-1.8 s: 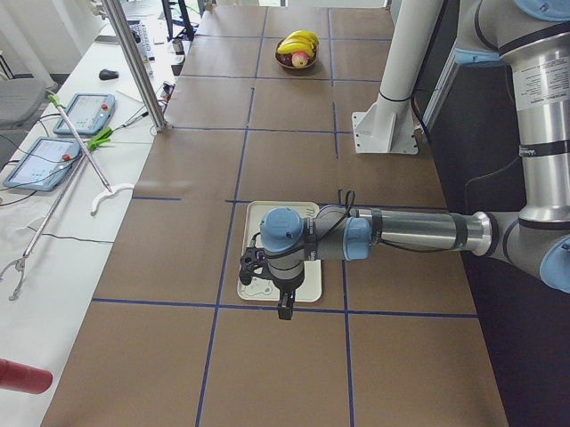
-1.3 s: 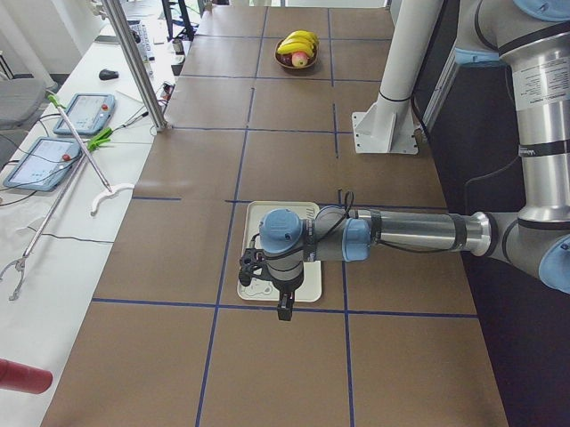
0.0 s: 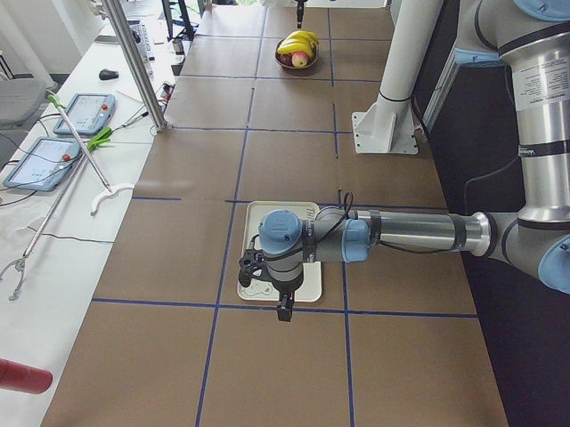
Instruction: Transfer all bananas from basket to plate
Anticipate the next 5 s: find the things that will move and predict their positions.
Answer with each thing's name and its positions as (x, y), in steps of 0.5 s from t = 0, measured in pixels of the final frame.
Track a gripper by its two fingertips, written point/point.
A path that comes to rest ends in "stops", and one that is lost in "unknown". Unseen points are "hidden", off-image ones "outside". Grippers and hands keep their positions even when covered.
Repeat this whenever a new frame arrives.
yellow banana: (301, 36) (300, 36) (300, 36) (299, 36) (299, 36) (299, 35) (297, 29) (292, 30) (288, 35) (286, 54) (287, 67)
robot's left gripper: (288, 315)/(293, 283) (289, 315)/(294, 283) (289, 315)/(294, 283) (289, 315)/(294, 283) (289, 315)/(294, 283) (289, 315)/(294, 283) (288, 314)/(293, 282) (278, 299)/(286, 269) (245, 260)/(258, 233) (248, 224)/(258, 198) (271, 165)/(267, 140)
robot's right gripper: (300, 28)/(300, 22) (300, 35)/(301, 27) (301, 37)/(301, 30) (301, 37)/(302, 31) (302, 37)/(302, 33) (302, 37)/(302, 34) (301, 29)/(301, 26) (298, 24)/(298, 22) (294, 33)/(292, 32) (291, 53)/(290, 52) (295, 65)/(294, 65)

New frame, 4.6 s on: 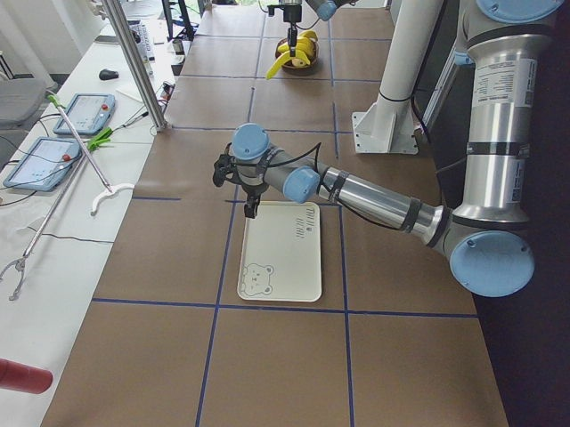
yellow banana: (286, 59) (287, 70) (288, 81) (290, 87) (290, 90) (290, 91) (290, 92) (290, 94) (290, 102) (285, 152) (281, 200)
robot's left gripper: (255, 211)/(262, 185) (273, 147)/(266, 124) (282, 107)/(269, 87) (289, 100)/(275, 82) (292, 104)/(280, 86) (291, 101)/(281, 89) (289, 99)/(282, 90) (288, 98)/(284, 92) (287, 105)/(282, 99) (277, 149)/(272, 143) (273, 208)/(269, 201)
robot's right gripper: (292, 57)/(291, 57) (297, 69)/(296, 69) (301, 79)/(299, 80) (300, 87)/(299, 89) (300, 86)/(300, 88) (301, 86)/(301, 88) (303, 87)/(303, 89) (304, 87)/(303, 89) (303, 80)/(303, 85) (291, 79)/(292, 79) (283, 70)/(284, 65)

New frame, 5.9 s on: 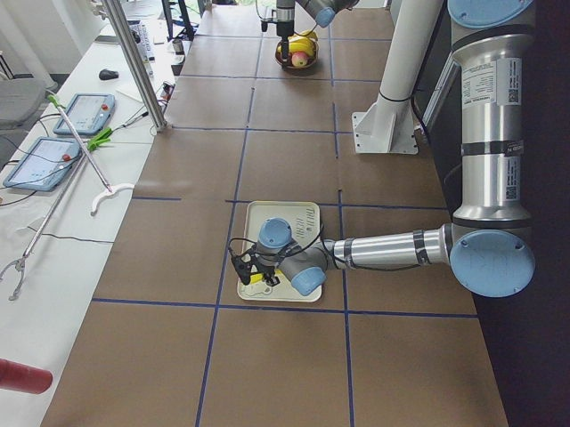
robot's left gripper: (265, 278)/(261, 270) (264, 279)/(251, 256) (258, 255)/(247, 230) (258, 251)/(247, 226) (258, 251)/(247, 226) (258, 252)/(247, 226) (259, 252)/(248, 227) (259, 252)/(248, 226) (259, 252)/(248, 226) (259, 250)/(249, 224) (259, 227)/(252, 202)
robot's right gripper: (285, 67)/(285, 61) (285, 65)/(285, 59) (296, 53)/(294, 45) (299, 49)/(297, 39) (300, 51)/(299, 42) (302, 51)/(301, 42) (304, 51)/(302, 43) (306, 53)/(304, 46) (306, 52)/(304, 47) (307, 45)/(305, 41) (302, 49)/(301, 45)

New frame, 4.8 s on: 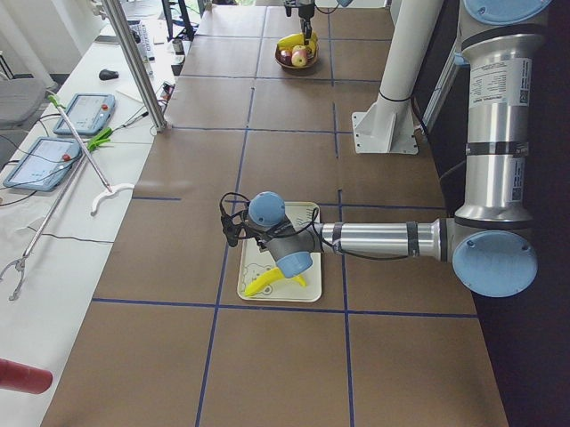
yellow banana: (297, 41) (292, 54) (291, 68) (292, 83) (293, 98) (295, 103) (297, 103) (298, 102) (298, 102) (294, 121) (288, 148)
robot's left gripper: (260, 241)/(251, 216) (258, 201)/(251, 177) (263, 149)/(258, 126) (271, 113)/(266, 90) (280, 104)/(274, 81) (284, 108)/(278, 86) (290, 108)/(284, 87) (289, 104)/(285, 90) (286, 102)/(284, 95) (285, 112)/(283, 104) (275, 152)/(272, 145)
robot's right gripper: (306, 45)/(305, 41) (299, 57)/(297, 54) (297, 72)/(295, 71) (295, 93)/(294, 94) (299, 103)/(298, 104) (302, 104)/(301, 105) (302, 105)/(301, 106) (302, 104)/(301, 105) (303, 103)/(302, 104) (303, 96)/(302, 99) (294, 94)/(295, 94)

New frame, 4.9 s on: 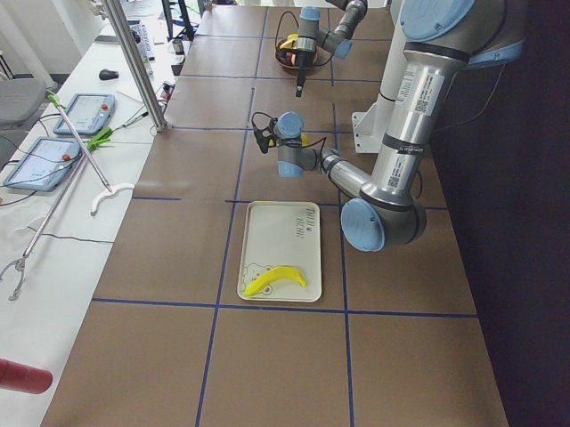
yellow banana: (289, 141) (283, 185) (277, 229) (272, 264) stops
robot's left gripper: (278, 144)/(275, 137) (266, 201)/(261, 194) (262, 251)/(257, 243) (263, 273)/(257, 262) (262, 269)/(248, 247) (267, 215)/(256, 193) (284, 186)/(276, 165) (286, 182)/(279, 161) stops
robot's right gripper: (297, 96)/(297, 96) (286, 85)/(288, 83) (284, 83)/(287, 80) (285, 84)/(288, 80) (285, 83)/(287, 80) (287, 77)/(288, 73) (294, 58)/(292, 52) (300, 44)/(296, 36) (300, 39)/(296, 28) (302, 39)/(301, 29) (306, 45)/(305, 35)

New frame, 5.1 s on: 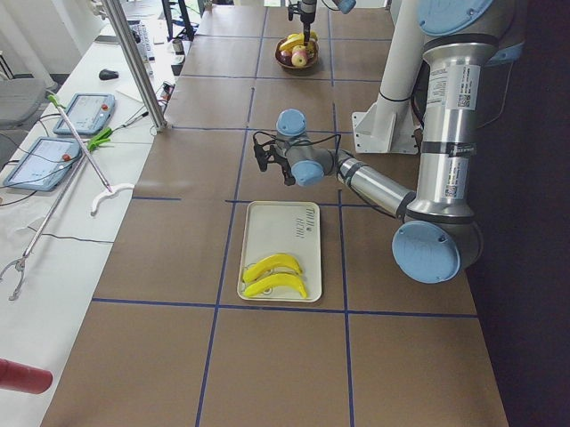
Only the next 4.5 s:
yellow banana: (297, 43) (296, 42) (296, 41) (295, 38) (293, 33) (290, 34) (282, 49) (283, 63) (286, 77) (289, 91)
robot's left gripper: (287, 182)/(280, 161) (287, 182)/(280, 161) (287, 182)/(280, 161) (287, 182)/(280, 161) (287, 182)/(280, 161) (287, 181)/(281, 159) (286, 171)/(280, 150) (289, 144)/(280, 124) (289, 114)/(277, 95) (288, 104)/(275, 86)
robot's right gripper: (306, 45)/(306, 35) (308, 48)/(307, 39) (307, 48)/(307, 40) (307, 47)/(306, 42) (305, 40)/(305, 36) (302, 37)/(301, 33) (293, 52)/(292, 49) (291, 76)/(290, 74) (297, 87)/(295, 86) (303, 92)/(300, 91)

